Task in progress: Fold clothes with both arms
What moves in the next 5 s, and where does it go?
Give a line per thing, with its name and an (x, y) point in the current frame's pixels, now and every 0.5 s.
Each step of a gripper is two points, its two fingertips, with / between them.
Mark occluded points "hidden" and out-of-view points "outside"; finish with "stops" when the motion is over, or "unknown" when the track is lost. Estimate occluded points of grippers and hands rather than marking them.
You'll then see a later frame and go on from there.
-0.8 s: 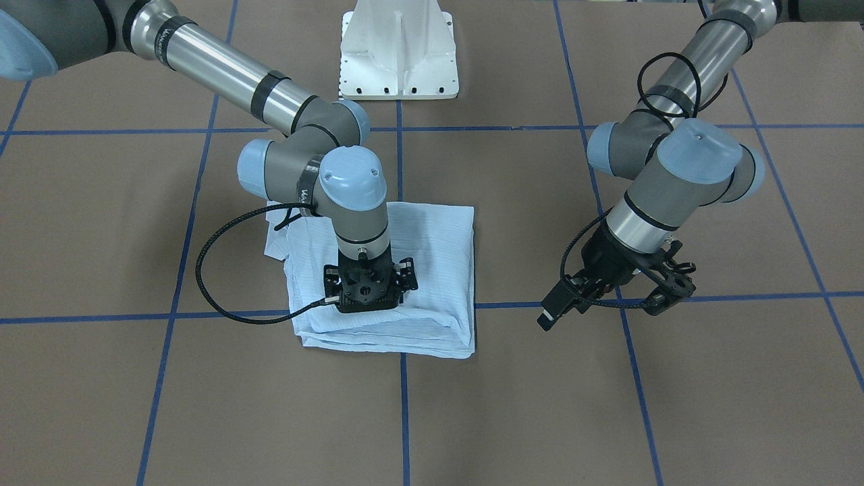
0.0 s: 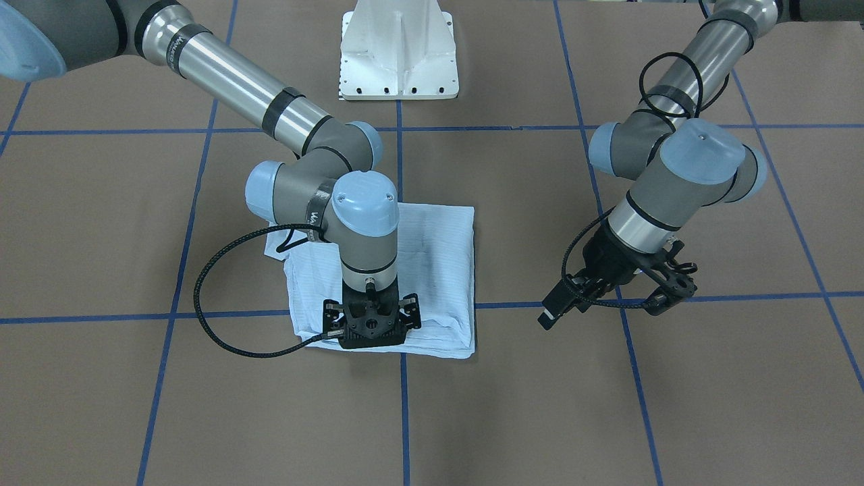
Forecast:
robot's left gripper: (577, 311)/(544, 326) (621, 305)/(584, 311) (725, 292)/(679, 290) (839, 263)/(782, 253) outside/(858, 220) outside outside outside outside stops
robot's right gripper: (398, 341)/(346, 345) (336, 344)/(278, 350) (182, 334)/(115, 345) (13, 310)/outside outside outside outside outside outside outside outside

